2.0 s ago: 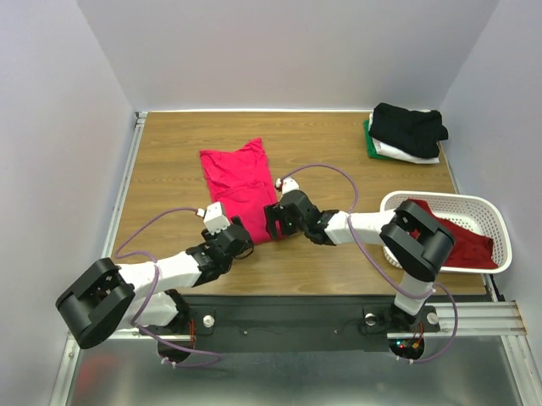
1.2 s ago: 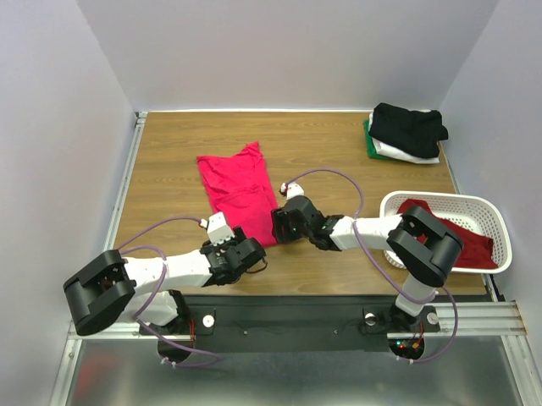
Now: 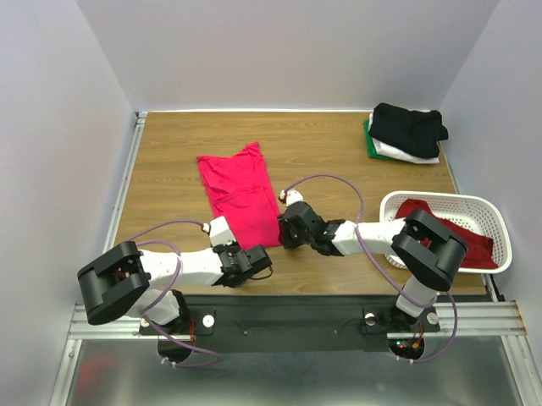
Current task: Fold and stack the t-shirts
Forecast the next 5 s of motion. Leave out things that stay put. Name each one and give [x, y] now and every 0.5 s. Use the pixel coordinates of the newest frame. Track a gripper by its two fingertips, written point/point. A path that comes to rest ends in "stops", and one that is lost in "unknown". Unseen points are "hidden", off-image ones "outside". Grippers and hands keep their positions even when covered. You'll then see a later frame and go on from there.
pink t-shirt: [242, 195] [252, 200] [253, 191] [251, 185] [248, 179] [246, 175] [245, 171] [243, 167] [243, 164] [245, 163] [253, 172]
robot's left gripper: [230, 257]/[236, 254] [243, 251]/[243, 251] [253, 225]/[253, 225] [239, 204]/[239, 204] [226, 186]/[226, 186] [221, 164]/[221, 164] [216, 154]/[216, 154] [211, 143]/[211, 143] [193, 137]/[217, 125] [212, 137]/[236, 130] [228, 150]/[251, 145]
robot's right gripper: [279, 241]/[283, 239] [291, 243]/[291, 243] [296, 226]/[296, 226] [276, 190]/[276, 190] [272, 158]/[272, 158] [265, 140]/[265, 140] [257, 129]/[257, 129] [251, 126]/[251, 126] [251, 133]/[275, 123] [272, 133]/[297, 125] [281, 165]/[305, 159]

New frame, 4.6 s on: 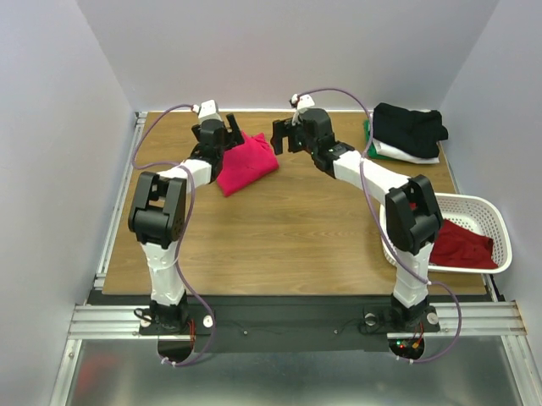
pink t-shirt: [245, 163] [254, 173] [263, 183] [272, 194] [274, 195] [274, 195] [272, 196] [269, 195] [271, 187] [316, 137] [346, 97]
robot's left gripper: [216, 137]/[239, 130] [229, 151]/[253, 147] [245, 163]/[269, 162] [258, 182]/[282, 185] [227, 181]/[253, 179] [232, 195]/[256, 193] [239, 194]/[262, 192] [243, 192]/[266, 191] [239, 183]/[263, 182] [228, 175]/[253, 172] [226, 179]/[250, 175]
robot's right gripper: [272, 139]/[296, 132] [282, 164]/[306, 158] [299, 164]/[321, 162] [299, 174]/[319, 173] [299, 184]/[316, 184] [291, 187]/[306, 186] [275, 191]/[287, 189] [272, 194]/[275, 193] [276, 185]/[276, 185] [319, 123]/[320, 123] [352, 84]/[353, 84]

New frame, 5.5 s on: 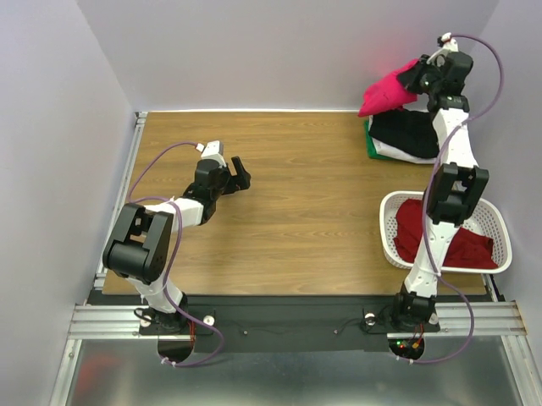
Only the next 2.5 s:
pink t-shirt: [390, 91] [395, 101] [402, 113] [409, 120] stops
robot's left gripper: [226, 179]/[250, 176] [226, 180]/[250, 177] [227, 180]/[251, 177] [225, 176]/[249, 173] [218, 167]/[243, 164] [202, 167]/[228, 161]
robot's right gripper: [397, 75]/[398, 75] [405, 85]/[406, 85] [424, 106]/[433, 110] [428, 98]/[454, 107] [351, 131]/[379, 134] [321, 192]/[346, 188]

